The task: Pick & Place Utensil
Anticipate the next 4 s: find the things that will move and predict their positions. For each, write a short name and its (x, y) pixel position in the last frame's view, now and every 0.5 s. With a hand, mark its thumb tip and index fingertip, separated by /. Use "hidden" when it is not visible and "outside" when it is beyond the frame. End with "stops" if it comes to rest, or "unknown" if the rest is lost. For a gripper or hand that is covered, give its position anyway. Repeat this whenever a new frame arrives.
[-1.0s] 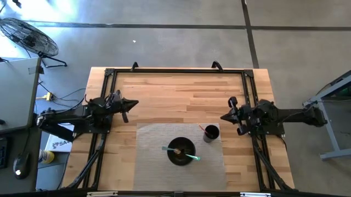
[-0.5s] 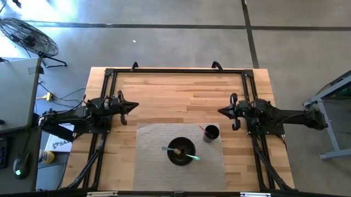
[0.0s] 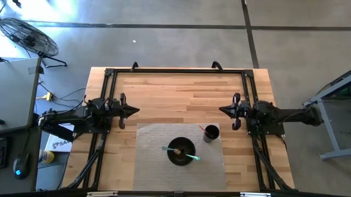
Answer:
human hand: outside outside outside outside outside outside (22, 175)/(9, 167) (31, 169)/(21, 158) (31, 169)/(20, 158)

